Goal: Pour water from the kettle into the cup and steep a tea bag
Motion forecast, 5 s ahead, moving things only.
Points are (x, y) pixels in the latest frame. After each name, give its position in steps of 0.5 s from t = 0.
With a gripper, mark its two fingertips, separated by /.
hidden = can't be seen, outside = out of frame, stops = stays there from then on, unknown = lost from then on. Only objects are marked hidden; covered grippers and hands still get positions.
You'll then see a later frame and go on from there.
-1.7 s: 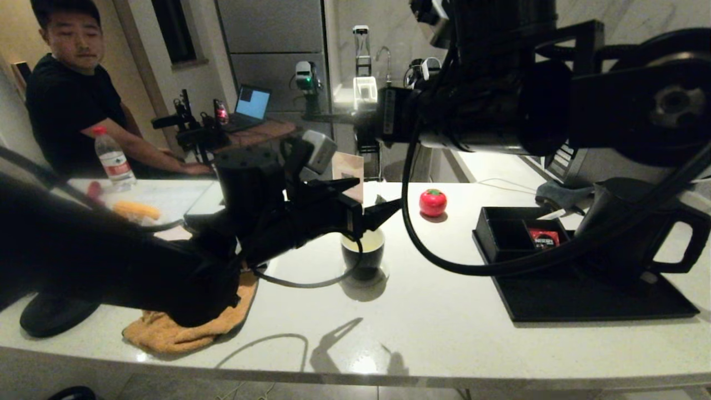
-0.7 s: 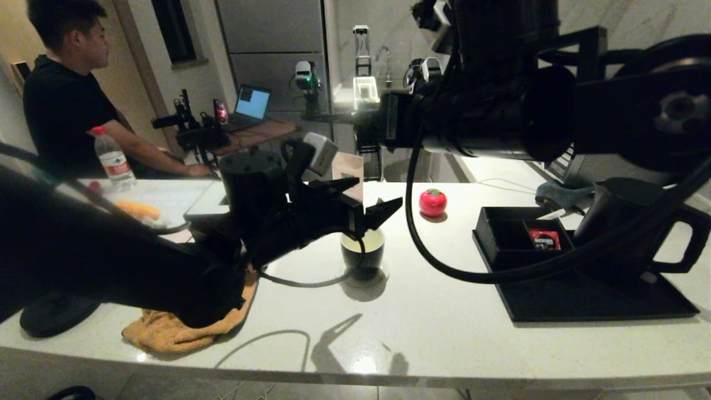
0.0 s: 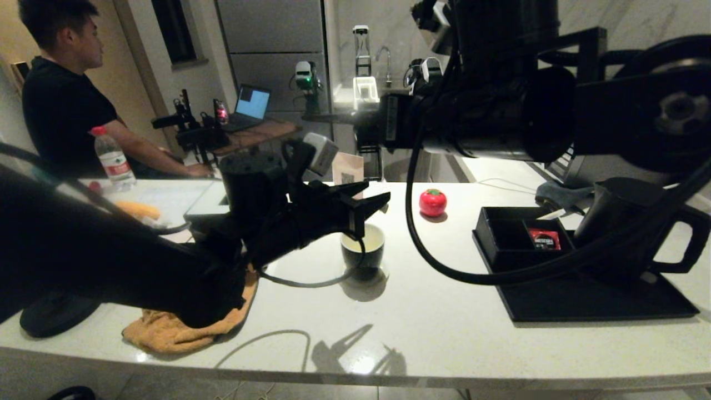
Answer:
tea bag: (380, 206) (374, 202) (368, 200) (365, 208) (362, 216) stops
robot's left gripper: (367, 186)/(389, 193) (378, 186)/(379, 186) (375, 184)/(376, 185) (374, 184)/(375, 184) (378, 179)/(380, 180) (380, 180)/(381, 180) (380, 180)/(381, 180) (380, 180)/(381, 180) (379, 178)/(380, 178) stops
robot's right gripper: (392, 121)/(394, 121) (392, 122)/(394, 122) (394, 130)/(396, 130) (401, 154)/(403, 154) (408, 173)/(410, 173) (411, 189)/(413, 189) (412, 191)/(414, 191) (404, 196)/(428, 194) (400, 194)/(451, 190) (416, 163)/(479, 166) (452, 168)/(512, 170)

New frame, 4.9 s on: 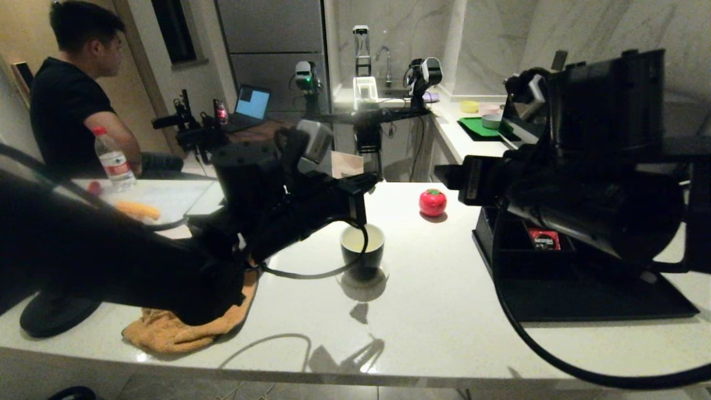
tea bag: (358, 219) (368, 227) (375, 234) (386, 236) (409, 245) (389, 241) (374, 235) (359, 229) (355, 230) (384, 230) (388, 222)
robot's left gripper: (376, 176)/(377, 176) (378, 175)/(379, 176) (379, 178)/(380, 178) (381, 179)/(383, 179) (383, 182)/(384, 182) (383, 186)/(384, 186) (380, 187)/(382, 188) (379, 183)/(381, 184) (375, 187)/(377, 187) (370, 170)/(372, 171) (361, 158)/(362, 158)
robot's right gripper: (439, 166)/(505, 169) (483, 165)/(514, 167) (529, 165)/(531, 165) (605, 184)/(607, 184) (704, 247)/(706, 248) outside outside outside outside outside outside

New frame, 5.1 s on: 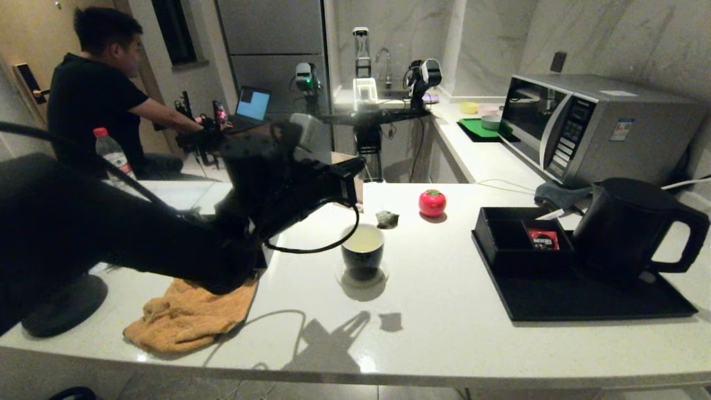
tea bag: (387, 220) (375, 235) (367, 244) (367, 247) (368, 246) (375, 232) (372, 225) (365, 238) (362, 248) (367, 242) (369, 218)
robot's left gripper: (361, 160)/(362, 160) (370, 181)/(371, 182) (374, 205)/(374, 205) (372, 214)/(373, 214) (372, 218)/(373, 218) (374, 188)/(375, 188) (370, 170)/(371, 170) (365, 187)/(365, 188) (369, 212)/(370, 213) (373, 199)/(374, 200) (367, 165)/(368, 165)

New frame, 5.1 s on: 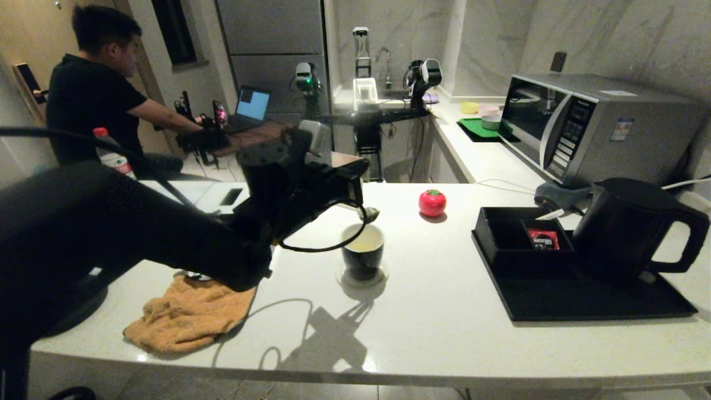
tea bag: (369, 214) (370, 230) (364, 241) (360, 249) (358, 246) (356, 240) (354, 244) (357, 247) (354, 236) (340, 221) (296, 199)
robot's left gripper: (365, 162)/(366, 162) (362, 180)/(363, 180) (359, 221)/(360, 222) (360, 220)/(361, 221) (357, 197)/(358, 197) (352, 184)/(353, 184) (349, 198)/(350, 199) (352, 207)/(353, 207) (350, 186)/(351, 186) (335, 169)/(336, 169) (284, 141)/(285, 141)

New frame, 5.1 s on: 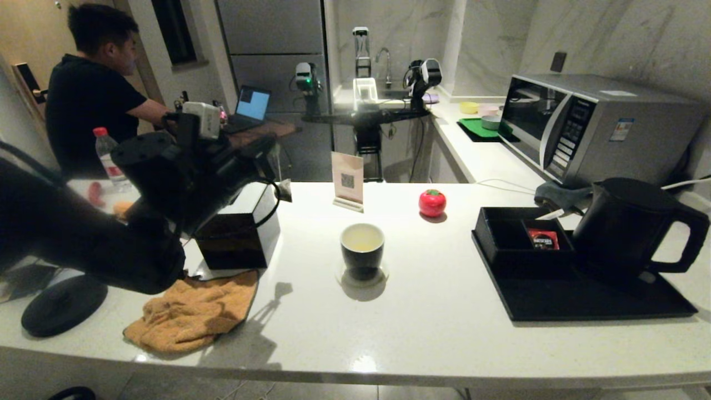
tea bag: (282, 192) (279, 189) (256, 186) (233, 178) (224, 172) (221, 166) (215, 160) (223, 161) (229, 172) (238, 178) (239, 176)
robot's left gripper: (274, 136)/(275, 136) (260, 133)/(261, 133) (236, 130)/(237, 130) (210, 125)/(211, 125) (210, 124)/(211, 124) (200, 115)/(201, 115) (204, 113)/(205, 113) (216, 109)/(217, 109) (220, 121)/(221, 121) (225, 134)/(226, 134) (229, 143)/(230, 143)

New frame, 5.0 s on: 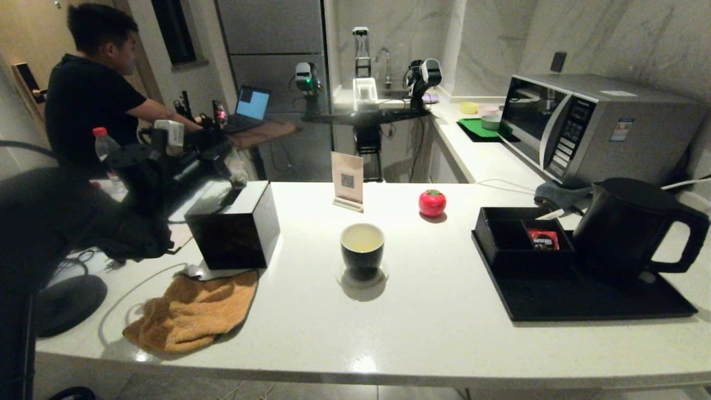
tea bag: (239, 176) (236, 181) (233, 189) (233, 193) (232, 195) stops
robot's left gripper: (229, 143)/(230, 143) (224, 133)/(225, 133) (222, 142)/(223, 142) (233, 150)/(233, 150) (232, 157)/(233, 157) (219, 160)/(232, 159) (206, 160)/(234, 158) (195, 153)/(229, 151) (194, 158)/(208, 159) (203, 162)/(203, 162) (214, 160)/(214, 160)

